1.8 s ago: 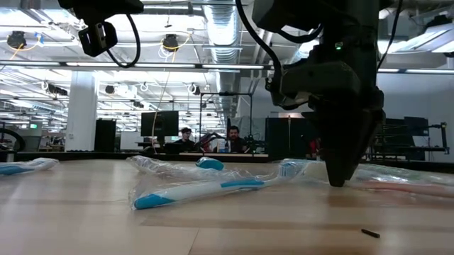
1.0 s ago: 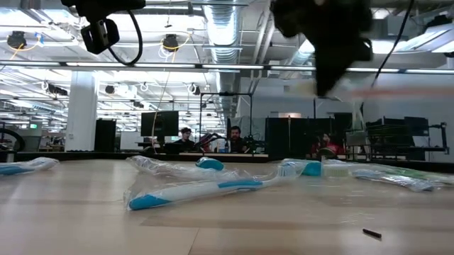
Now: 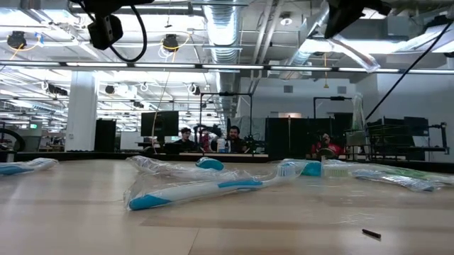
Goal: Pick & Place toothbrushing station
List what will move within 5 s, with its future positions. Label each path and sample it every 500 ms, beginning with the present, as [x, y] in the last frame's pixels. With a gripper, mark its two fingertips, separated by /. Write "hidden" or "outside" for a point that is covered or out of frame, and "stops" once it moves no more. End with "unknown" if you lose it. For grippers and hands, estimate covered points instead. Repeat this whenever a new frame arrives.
pink toothbrush in plastic wrapper: [350, 51] [364, 52] [374, 64] [383, 77] [393, 89] [392, 105] [391, 118] [392, 122] [394, 127] stops
robot's left gripper: [154, 0]/[154, 0] [163, 4]/[163, 4] [163, 3]/[163, 2] [167, 11]/[167, 11] [180, 34]/[180, 34] [179, 62]/[179, 62] stops
robot's right gripper: [327, 38]/[327, 38] [354, 36]/[354, 36] [384, 47]/[384, 47] [386, 48]/[386, 48] [390, 66]/[390, 66] [389, 83]/[389, 83] [385, 94]/[385, 94] [385, 109]/[385, 109] [390, 113]/[392, 113] [387, 114]/[398, 114] [383, 109]/[403, 108]

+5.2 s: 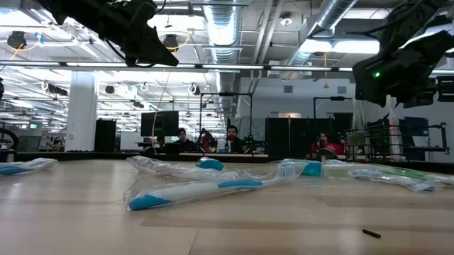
robot's left gripper: [178, 65]/[178, 65] [179, 62]/[179, 62] [174, 46]/[174, 46] [172, 53]/[172, 53] [171, 43]/[171, 43] [169, 69]/[169, 68] [210, 87]/[210, 87] [212, 114]/[212, 114] [207, 136]/[207, 136] [259, 105]/[263, 101] [295, 60]/[297, 57]
robot's right gripper: [383, 106]/[403, 106] [377, 92]/[396, 95] [353, 63]/[369, 66] [341, 39]/[354, 44] [323, 15]/[336, 25] [321, 17]/[332, 28] [321, 9]/[330, 22] [327, 9]/[335, 20] [329, 14]/[335, 23] [329, 18]/[335, 26] [334, 22]/[340, 29]

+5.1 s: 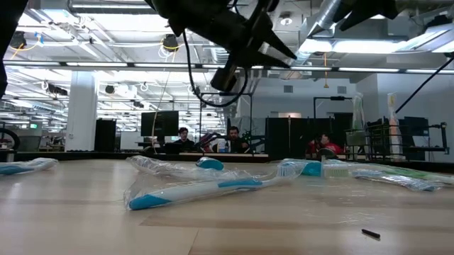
small blue mouthwash bottle: [210, 165] [210, 165] [210, 165] [208, 165] [204, 165] [200, 165] stops
robot's left gripper: [291, 68]/[295, 60] [221, 127]/[238, 117] [190, 146]/[210, 140] [193, 161]/[214, 156] [185, 164]/[205, 162] [187, 164]/[206, 162] [187, 164]/[205, 163] stops

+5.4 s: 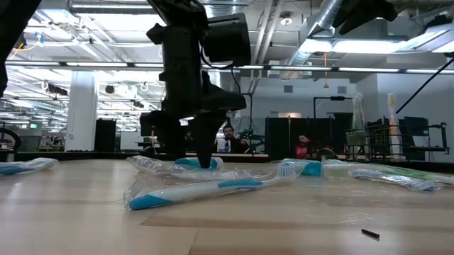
small blue mouthwash bottle: [199, 165] [199, 165] [199, 165] [208, 143] [219, 101] [228, 86] [225, 70] [222, 60] [220, 59] stops
robot's left gripper: [183, 169]/[204, 169] [182, 171]/[203, 172] [185, 171]/[199, 172] [196, 150]/[209, 149] [208, 110]/[221, 106] [218, 97]/[230, 91] [220, 88]/[229, 83] [208, 71]/[216, 65] stops
robot's right gripper: [334, 28]/[340, 34] [334, 28]/[340, 34] [334, 28]/[340, 34] [330, 14]/[334, 25] [322, 4]/[326, 20] [305, 8]/[311, 27] [290, 32]/[299, 49] [246, 20]/[254, 40] [236, 31]/[249, 57] [228, 23]/[241, 52] [226, 31]/[240, 59]

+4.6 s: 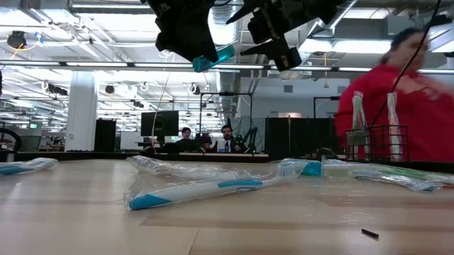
small blue mouthwash bottle: [218, 57] [218, 56] [219, 55] [219, 55] [219, 55] [219, 55] [219, 55] [219, 55] [222, 56] [237, 58] [251, 60]
robot's right gripper: [228, 23]/[241, 52] [224, 27]/[238, 55] [228, 34]/[236, 51] [231, 39]/[237, 50] [232, 40]/[238, 51] [229, 35]/[241, 59] [230, 39]/[239, 57] [230, 41]/[237, 55] [231, 42]/[237, 53] [233, 44]/[238, 54] [248, 47]/[253, 56]

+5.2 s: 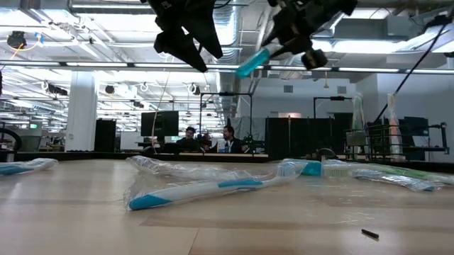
small blue mouthwash bottle: [257, 61] [303, 70] [348, 80] [376, 86] [377, 93] [371, 94] [376, 102] [375, 115] [370, 127] stops
robot's right gripper: [264, 48]/[269, 56] [306, 53]/[311, 59] [346, 73]/[352, 76] [372, 70]/[380, 71] [371, 82]/[378, 81] [364, 82]/[372, 81] [375, 92]/[383, 91] [371, 103]/[379, 102] [366, 114]/[374, 114] stops

